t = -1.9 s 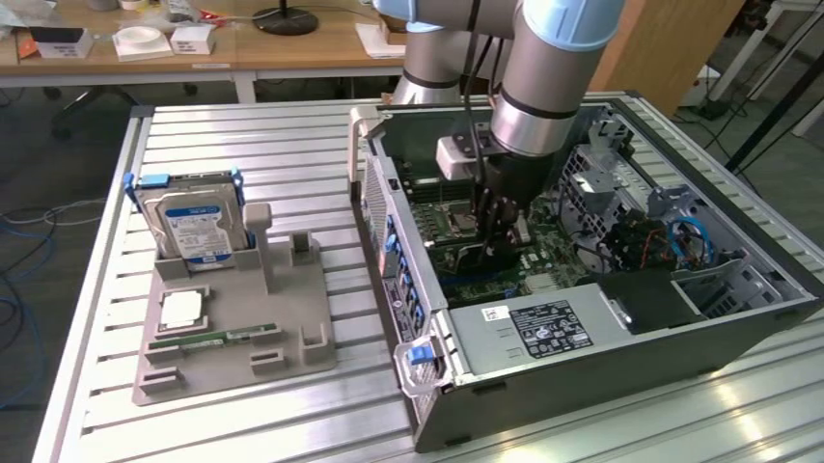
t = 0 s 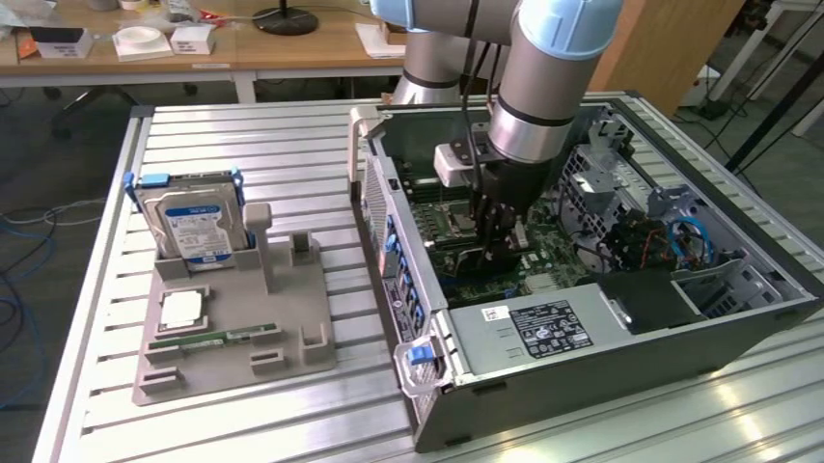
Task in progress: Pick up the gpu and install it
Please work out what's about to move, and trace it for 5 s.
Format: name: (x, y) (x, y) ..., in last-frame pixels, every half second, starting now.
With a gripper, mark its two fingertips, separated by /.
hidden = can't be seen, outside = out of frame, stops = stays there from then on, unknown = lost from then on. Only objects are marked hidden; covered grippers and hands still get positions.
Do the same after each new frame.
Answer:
gripper: (478, 257)/(482, 266) (478, 257)/(482, 266) (477, 255)/(483, 268) (478, 249)/(485, 263) (480, 243)/(487, 257) (481, 239)/(488, 253) (483, 243)/(486, 249) stops

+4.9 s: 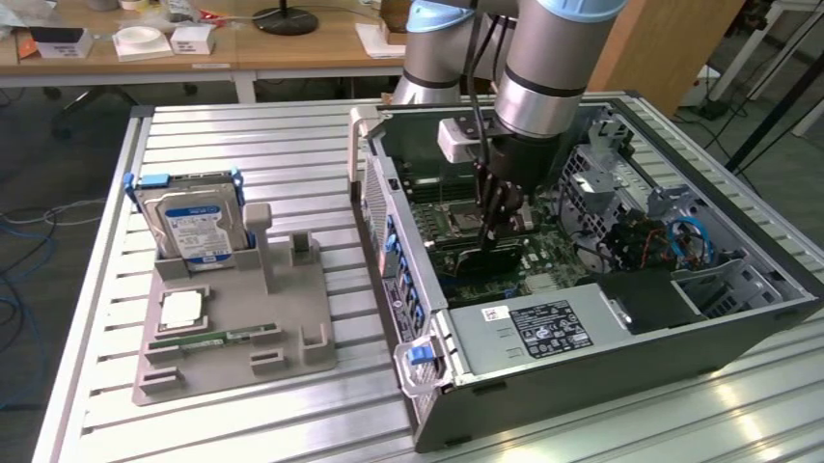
gripper: (485, 246)/(485, 246) (484, 248)/(485, 248) (485, 249)/(485, 249) (487, 238)/(487, 239) (479, 235)/(479, 236) (462, 238)/(462, 238) (449, 240)/(449, 240) (442, 241)/(442, 241) (434, 242)/(434, 242) (425, 242)/(425, 242) (416, 243)/(417, 243)

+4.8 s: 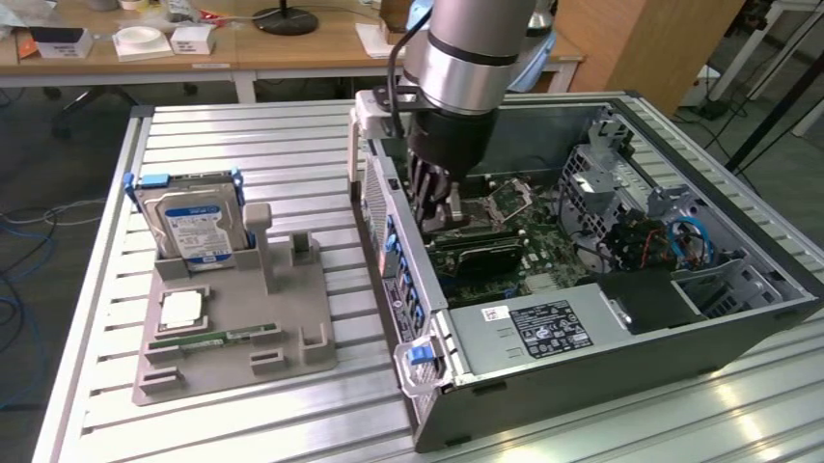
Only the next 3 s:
gripper: (419, 242)/(419, 243) (416, 243)/(416, 243) (416, 245)/(416, 246) (416, 239)/(416, 240) (419, 236)/(420, 236) (425, 233)/(426, 233) (430, 230)/(431, 230)

